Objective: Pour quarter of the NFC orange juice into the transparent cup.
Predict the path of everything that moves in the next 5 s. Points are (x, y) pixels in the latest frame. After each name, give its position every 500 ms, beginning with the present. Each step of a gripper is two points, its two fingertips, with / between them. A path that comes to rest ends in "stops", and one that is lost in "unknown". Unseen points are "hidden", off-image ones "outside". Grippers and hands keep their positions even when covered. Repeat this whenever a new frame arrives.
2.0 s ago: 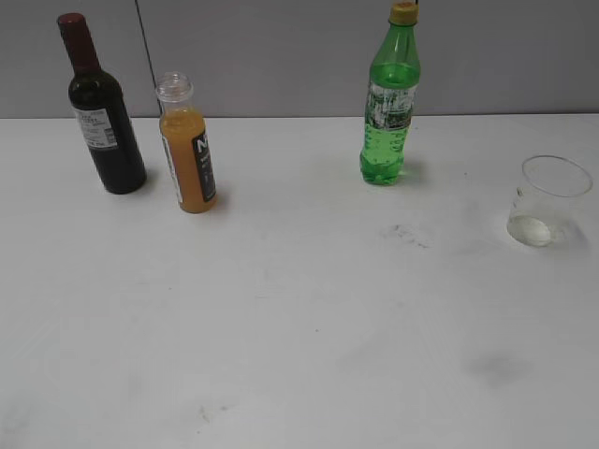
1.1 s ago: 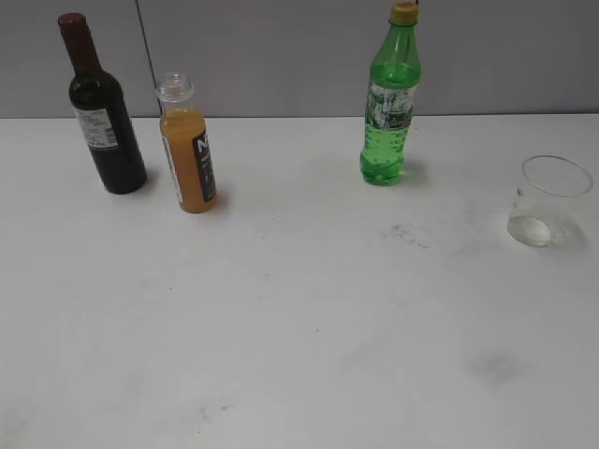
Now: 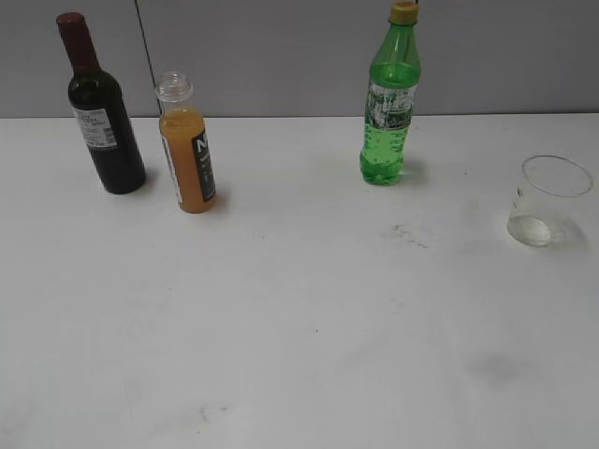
transparent cup: (548, 200) (548, 200) (548, 200) (548, 200) (548, 200) (548, 200) (546, 198) (543, 193) (539, 188) (537, 183) (534, 184)
robot's right gripper: outside outside (562, 157)/outside (537, 210)/(594, 209) (534, 241)/(590, 241) (523, 237)/(575, 238) (513, 223)/(563, 224) (509, 204)/(556, 205) (503, 212)/(549, 213) (500, 201)/(544, 202) (499, 204)/(539, 204)

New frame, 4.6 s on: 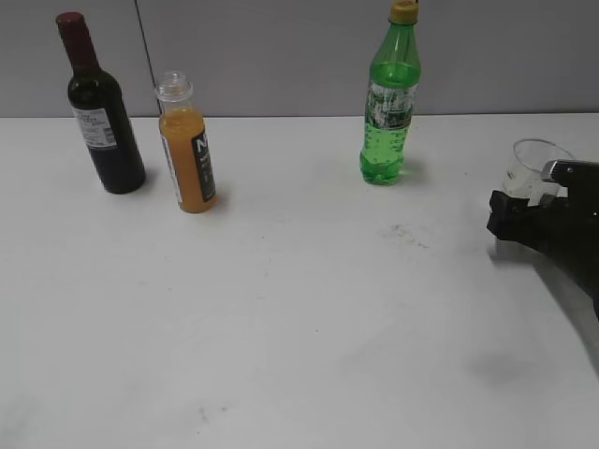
transparent cup: (537, 182) (517, 188) (431, 208) (316, 197) (268, 225) (265, 246) (268, 254) stops
robot's right gripper: (501, 201)/(543, 202) (492, 205)/(531, 202) (403, 242)/(426, 212) (294, 240)/(307, 201) (256, 263)/(264, 226) (263, 294)/(265, 255) (271, 312)/(272, 267) (305, 277)/(309, 239) (379, 155)/(394, 122) (561, 27)/outside (564, 68)/outside

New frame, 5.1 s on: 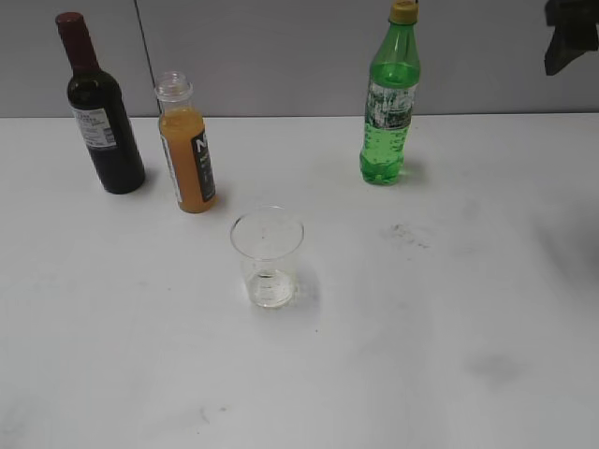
robot's right gripper: (563, 64)/outside outside outside outside outside outside outside stops

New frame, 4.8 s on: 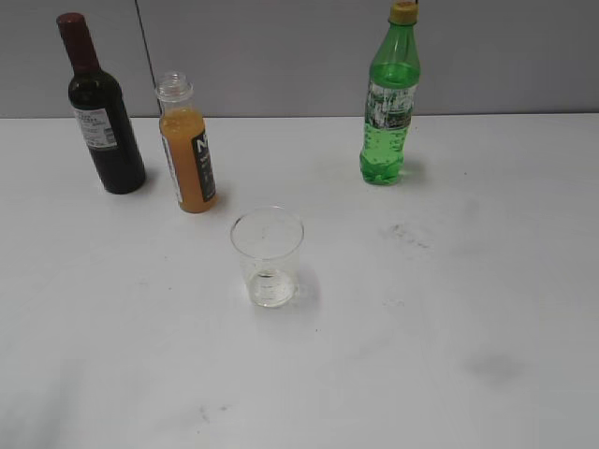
NFC orange juice bottle: (186, 146) (186, 146) (186, 146) (186, 146) (186, 146) (186, 146) (185, 146) (175, 145) (139, 144) (138, 156) (141, 179)
robot's left gripper: outside outside (66, 81)/(123, 96) (138, 152)/(185, 172) (161, 189)/(206, 207) (184, 162)/(227, 179) (198, 155)/(232, 169) (197, 159)/(226, 171) (157, 154)/(189, 174) (142, 165)/(173, 197) (140, 174)/(163, 213)

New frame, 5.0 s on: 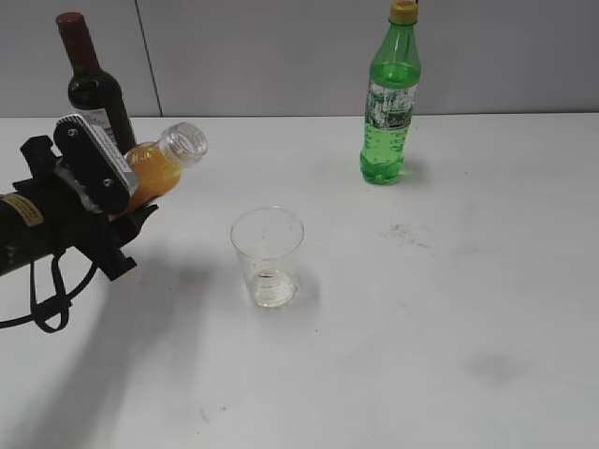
NFC orange juice bottle: (141, 179) (149, 183) (157, 187) (164, 197) (169, 203) (164, 186) (161, 180) (160, 175) (161, 171) (159, 167) (159, 166)
robot's left gripper: (140, 174)/(163, 213) (154, 187)/(174, 228) (159, 197)/(174, 240) (169, 186)/(178, 229) (175, 191)/(181, 235) (168, 175)/(174, 219) (167, 166)/(169, 210) (174, 158)/(174, 202) (171, 151)/(172, 195) stops

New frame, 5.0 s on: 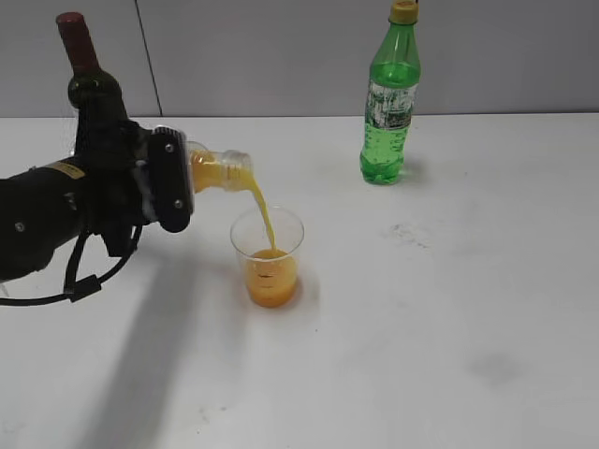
NFC orange juice bottle: (159, 166) (181, 160) (119, 137) (149, 159) (161, 153) stops
robot's left gripper: (169, 149)/(173, 194) (183, 169)/(214, 201) (136, 151)/(176, 161) (164, 171)/(199, 179) (177, 163)/(211, 172) (167, 160)/(209, 171) (136, 186)/(182, 200) (59, 139)/(116, 154) outside/(28, 144) outside outside

